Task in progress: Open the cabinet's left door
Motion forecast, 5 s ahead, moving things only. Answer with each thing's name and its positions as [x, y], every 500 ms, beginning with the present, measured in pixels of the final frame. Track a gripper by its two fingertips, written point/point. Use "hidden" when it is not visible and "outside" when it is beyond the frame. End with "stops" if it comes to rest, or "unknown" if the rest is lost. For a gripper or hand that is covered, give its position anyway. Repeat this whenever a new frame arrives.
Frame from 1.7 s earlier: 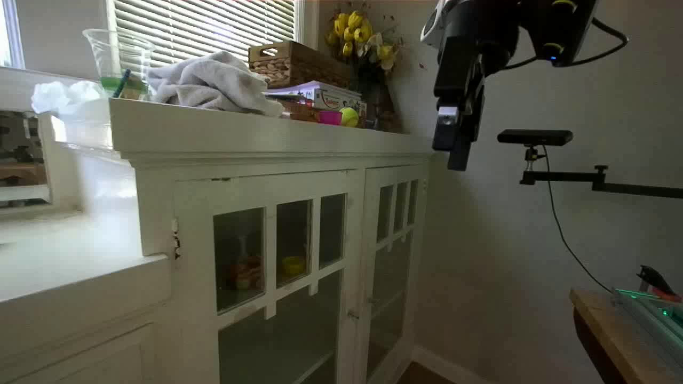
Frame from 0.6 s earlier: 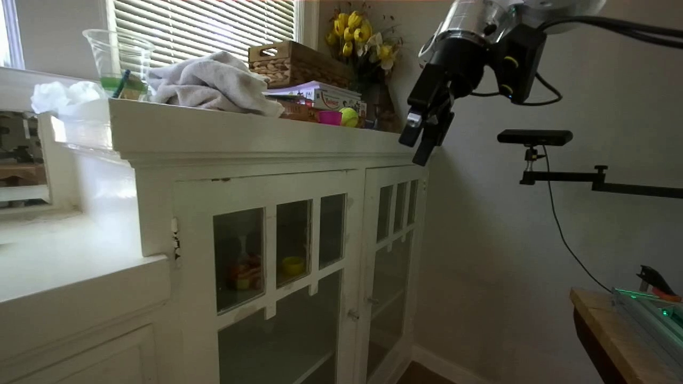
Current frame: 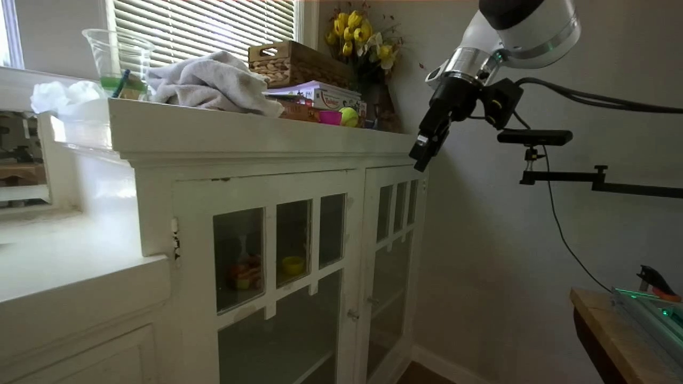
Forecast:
gripper: [419, 171]/[414, 160] [404, 166]/[395, 158] [396, 174]/[386, 167] [382, 180]/[376, 177] [375, 181]/[368, 179] [374, 181]/[367, 178] [374, 182]/[366, 179] [372, 182]/[366, 180] [370, 181]/[367, 180] [367, 180]/[366, 180] [365, 178]/[365, 181]

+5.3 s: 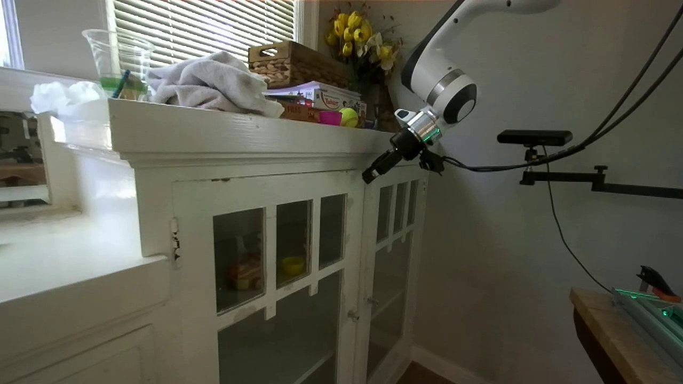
white cabinet door with glass panes: [274, 293] [274, 293] [274, 293] [274, 293] [274, 293] [274, 293] [275, 294] [276, 294] [277, 294] [283, 296] [293, 298]
gripper: [365, 179]/[366, 183] [366, 186]/[371, 190] [374, 186]/[377, 190] [376, 182]/[376, 186] [368, 182]/[368, 186] [362, 183]/[362, 188] [361, 183]/[362, 188] [363, 184]/[364, 188] [367, 185]/[370, 188] [382, 187]/[387, 190] [407, 198]/[418, 202]

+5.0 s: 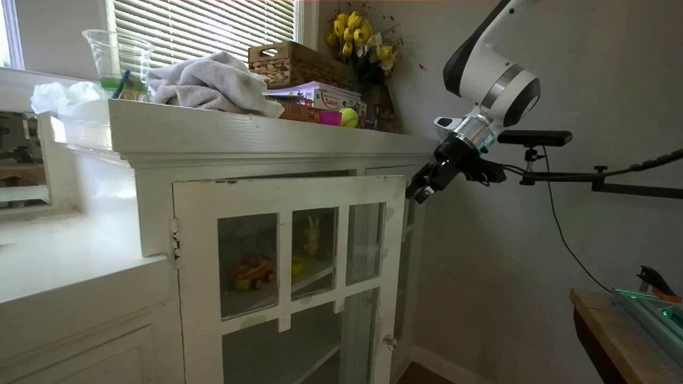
white cabinet door with glass panes: [293, 298] [298, 298] [303, 299] [305, 300] [305, 300] [305, 300] [305, 300] [305, 300] [307, 300] [312, 301] [319, 302]
gripper: [407, 198]/[418, 202] [439, 203]/[458, 209] [469, 174]/[496, 177] [444, 130]/[466, 133] [417, 142]/[429, 148] [407, 161]/[412, 165] [403, 169]/[405, 173] [403, 177]/[403, 182] [404, 184]/[404, 190] [407, 191]/[411, 197] [422, 196]/[435, 203]

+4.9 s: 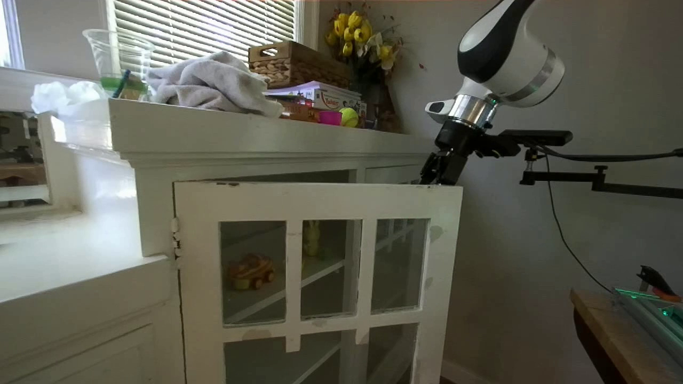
white cabinet door with glass panes: [318, 302] [327, 303] [334, 305] [340, 307] [345, 308] [352, 311] [360, 315] [367, 319] [372, 322] [375, 325] [377, 328]
gripper: [419, 195]/[431, 202] [439, 200]/[463, 206] [440, 194]/[474, 196] [447, 202]/[490, 202] [448, 213]/[502, 213] [435, 239]/[495, 245] [439, 274]/[513, 283] [430, 287]/[515, 306] [421, 301]/[512, 334] [400, 307]/[497, 352] [380, 321]/[482, 377]

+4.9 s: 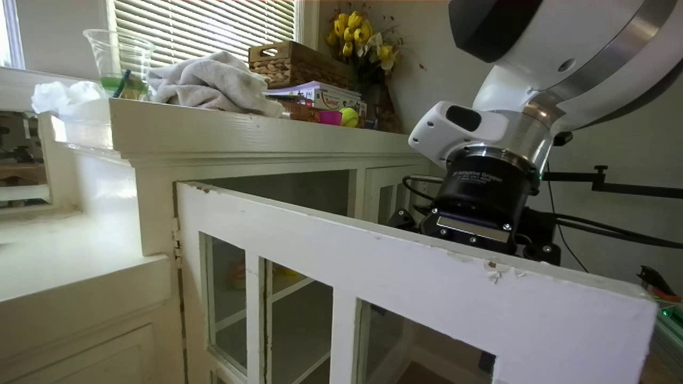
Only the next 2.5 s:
gripper: [385, 316]/[485, 369] [370, 333]/outside [371, 299]/[442, 351] [373, 232]/[408, 271] [408, 218]/[434, 255] [416, 206]/[440, 241]

